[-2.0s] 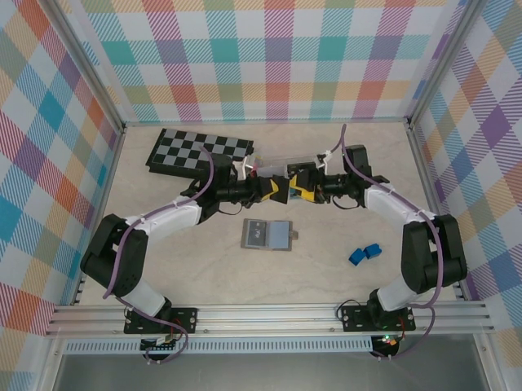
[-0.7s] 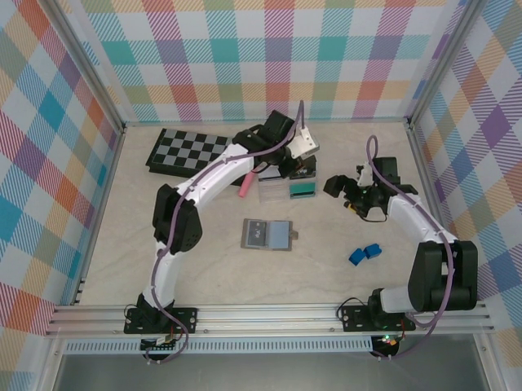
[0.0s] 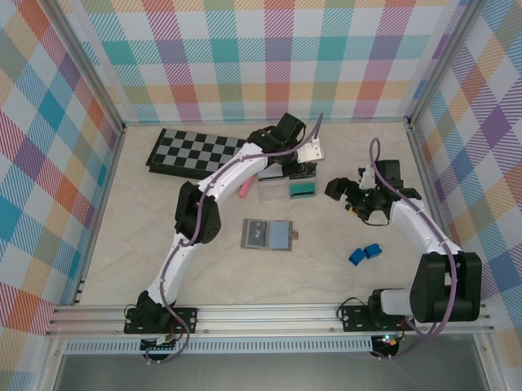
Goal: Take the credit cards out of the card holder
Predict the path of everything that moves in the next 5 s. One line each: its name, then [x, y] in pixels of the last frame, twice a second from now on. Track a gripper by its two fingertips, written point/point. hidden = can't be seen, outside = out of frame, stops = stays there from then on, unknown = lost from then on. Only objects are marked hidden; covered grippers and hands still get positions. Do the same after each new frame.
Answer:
robot's left gripper: [304, 166]/[304, 166] [300, 167]/[300, 168] [300, 164]/[301, 168] [300, 155]/[304, 167] [263, 143]/[280, 155] [196, 182]/[224, 178] [192, 216]/[218, 207] [217, 222]/[231, 214] [243, 231]/[249, 227] [249, 229]/[252, 227] [250, 228]/[254, 226]
robot's right gripper: [326, 192]/[346, 206] [326, 193]/[346, 207] [326, 193]/[345, 207] [326, 193]/[345, 207] [308, 202]/[329, 212] [261, 223]/[279, 222] [259, 231]/[276, 228] [261, 232]/[272, 230] stops

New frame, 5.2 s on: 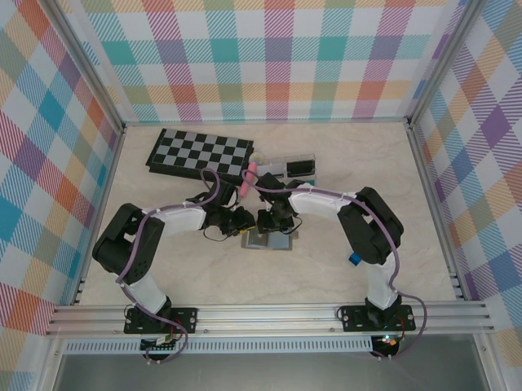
second black credit card: [258, 234] [258, 234] [259, 233] [258, 233] [258, 232] [262, 232] [270, 233] stops
robot's left gripper: [250, 228]/[254, 226] [250, 228]/[255, 226] [253, 229]/[257, 228] [253, 228]/[254, 228] [250, 229]/[257, 227] [258, 228]/[265, 224] [266, 228]/[273, 224] [256, 224]/[261, 221] [261, 227]/[263, 225] [263, 229]/[265, 227] [262, 231]/[266, 229]
robot's right gripper: [263, 232]/[272, 231] [263, 232]/[272, 231] [264, 231]/[271, 231] [263, 229]/[273, 230] [272, 219]/[286, 221] [282, 220]/[295, 223] [292, 213]/[305, 218] [282, 217]/[291, 219] [277, 226]/[280, 226] [279, 228]/[283, 229] [278, 229]/[282, 230]

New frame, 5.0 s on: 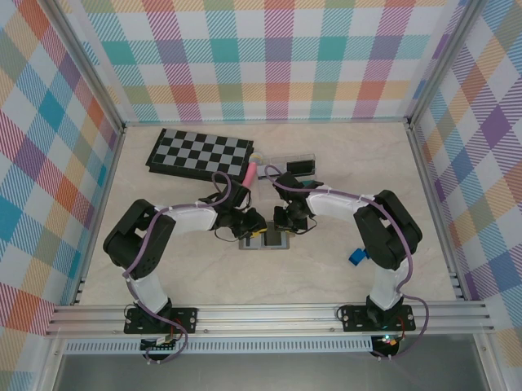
second black credit card: [273, 233] [272, 233] [272, 232] [271, 232] [268, 231] [268, 231] [263, 227] [256, 221] [248, 214] [258, 193] [282, 170]
robot's left gripper: [262, 231]/[266, 229] [264, 232]/[267, 230] [265, 231]/[266, 230] [262, 229]/[262, 229] [259, 228]/[259, 228] [258, 228]/[259, 228] [260, 228]/[263, 225] [260, 227]/[260, 226] [242, 211]/[242, 211] [248, 190]/[248, 190] [283, 163]/[283, 163]
robot's right gripper: [278, 229]/[282, 230] [278, 229]/[282, 230] [278, 229]/[282, 229] [278, 228]/[282, 229] [277, 226]/[282, 227] [273, 228]/[278, 229] [272, 231]/[277, 232] [273, 231]/[277, 232] [273, 217]/[284, 219] [278, 190]/[293, 197] [316, 183]/[338, 195]

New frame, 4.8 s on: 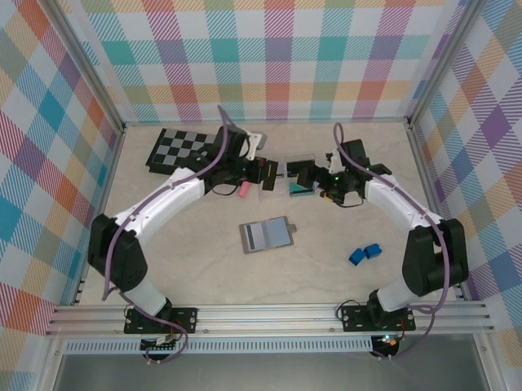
second black credit card: [270, 175] [301, 161] [295, 166] [296, 168] [296, 169] [297, 170] [297, 168] [297, 167] [298, 165] [298, 164] [299, 160]
robot's left gripper: [268, 170]/[268, 170] [302, 158]/[302, 158] [303, 161]/[303, 161] [302, 161]/[302, 161] [302, 163]/[302, 163] [302, 163]/[302, 167] [300, 160]/[301, 163] [300, 159]/[300, 161] [300, 155]/[301, 157] [299, 153]/[302, 158] [296, 140]/[302, 147]
robot's right gripper: [299, 183]/[320, 194] [325, 189]/[347, 201] [327, 189]/[349, 202] [327, 189]/[348, 202] [326, 190]/[348, 203] stops

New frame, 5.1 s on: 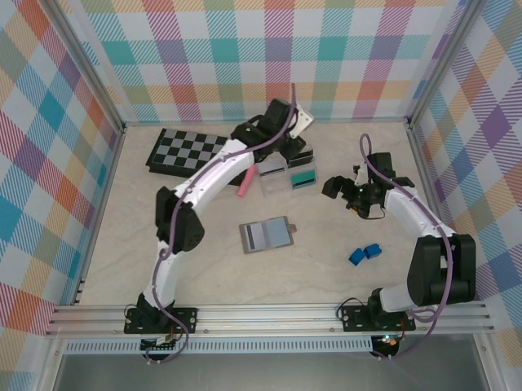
robot's left gripper: [290, 135]/[299, 143] [238, 170]/[263, 175] [205, 220]/[232, 212] [220, 226]/[238, 215] [240, 230]/[247, 224] [242, 232]/[246, 230] [244, 231]/[246, 230] [244, 231]/[246, 231] [242, 233]/[244, 232] [246, 229]/[248, 227] [248, 231]/[249, 231]
robot's right gripper: [325, 193]/[346, 206] [297, 204]/[319, 210] [268, 226]/[279, 227] [262, 229]/[267, 229] [261, 230]/[265, 231] [261, 232]/[264, 232] [260, 232]/[263, 233] [261, 232]/[262, 232] [264, 229]/[264, 229] stops

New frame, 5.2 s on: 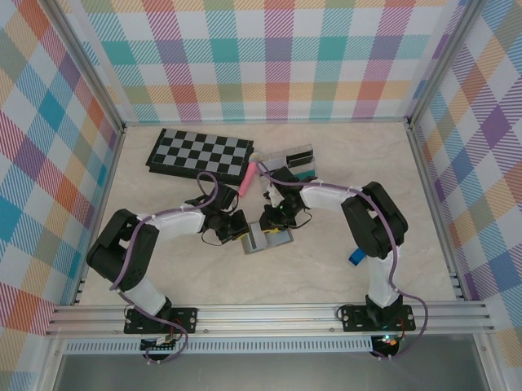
white card with black stripe: [257, 235] [258, 235] [259, 234] [262, 233] [262, 233] [263, 232] [268, 215] [275, 193] [274, 183] [267, 180] [260, 178]
robot's left gripper: [247, 233]/[247, 233] [247, 234]/[247, 234] [246, 234]/[247, 233] [246, 234]/[248, 233] [247, 234]/[248, 233] [247, 234]/[248, 233] [243, 233]/[248, 230] [251, 205]/[264, 193] [270, 187]/[274, 179] [272, 183]/[272, 183] [257, 178]/[257, 178]
robot's right gripper: [262, 230]/[266, 231] [260, 229]/[264, 230] [266, 227]/[267, 228] [266, 226]/[270, 227] [263, 227]/[267, 229] [266, 228]/[266, 228] [281, 210]/[282, 210] [284, 189]/[284, 189] [282, 179]/[282, 179] [285, 179]/[285, 180] [289, 179]/[308, 190]

